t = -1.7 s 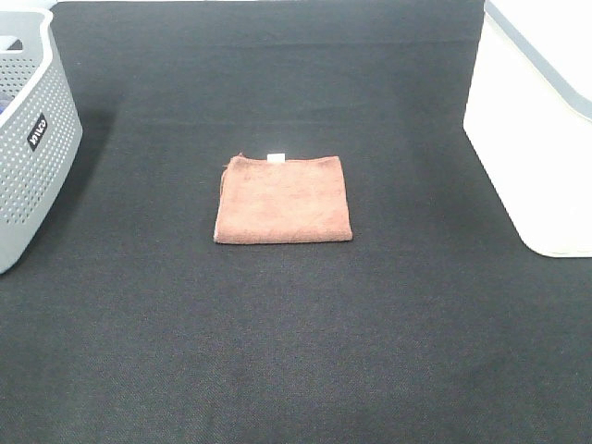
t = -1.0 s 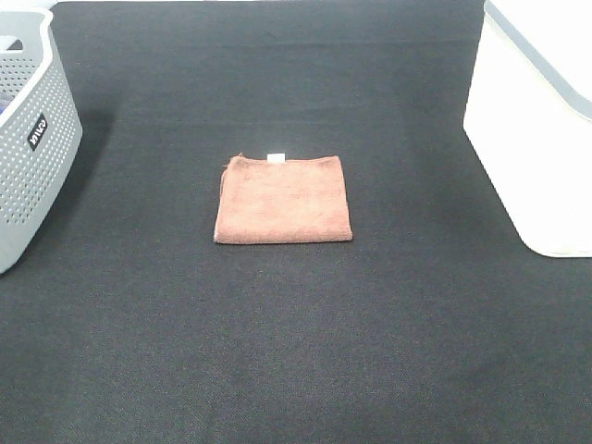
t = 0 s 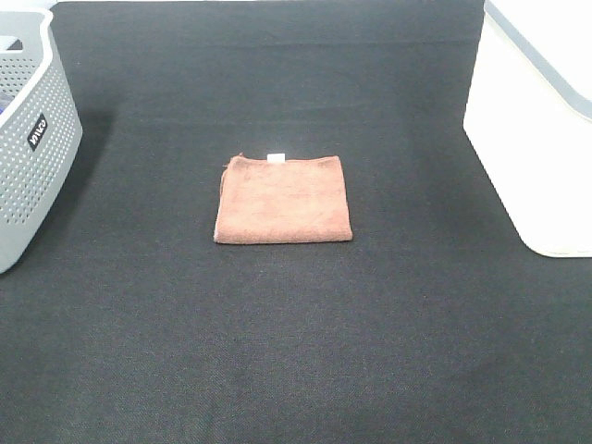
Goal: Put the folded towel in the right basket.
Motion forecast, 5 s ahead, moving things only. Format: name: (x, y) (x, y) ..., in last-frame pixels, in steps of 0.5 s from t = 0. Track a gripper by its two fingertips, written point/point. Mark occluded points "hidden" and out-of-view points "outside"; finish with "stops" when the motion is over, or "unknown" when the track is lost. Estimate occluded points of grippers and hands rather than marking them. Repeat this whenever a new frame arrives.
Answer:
black robot gripper: outside outside outside outside outside outside (360, 96)/(418, 98) (351, 118)/(403, 121) (335, 156)/(376, 158) (320, 193)/(350, 195) (328, 183)/(330, 183)

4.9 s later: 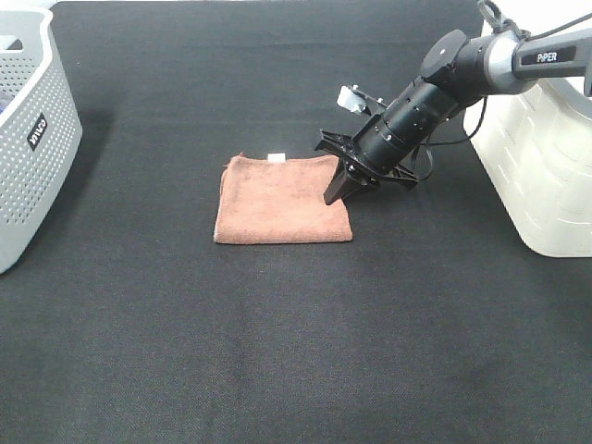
folded orange towel: (283, 200) (309, 167) (384, 69) (486, 17) (578, 41) hidden hidden hidden hidden hidden hidden
black robot gripper: (327, 203)/(330, 203) (332, 128)/(334, 128) (374, 31)/(376, 31) outside outside outside outside outside outside outside outside

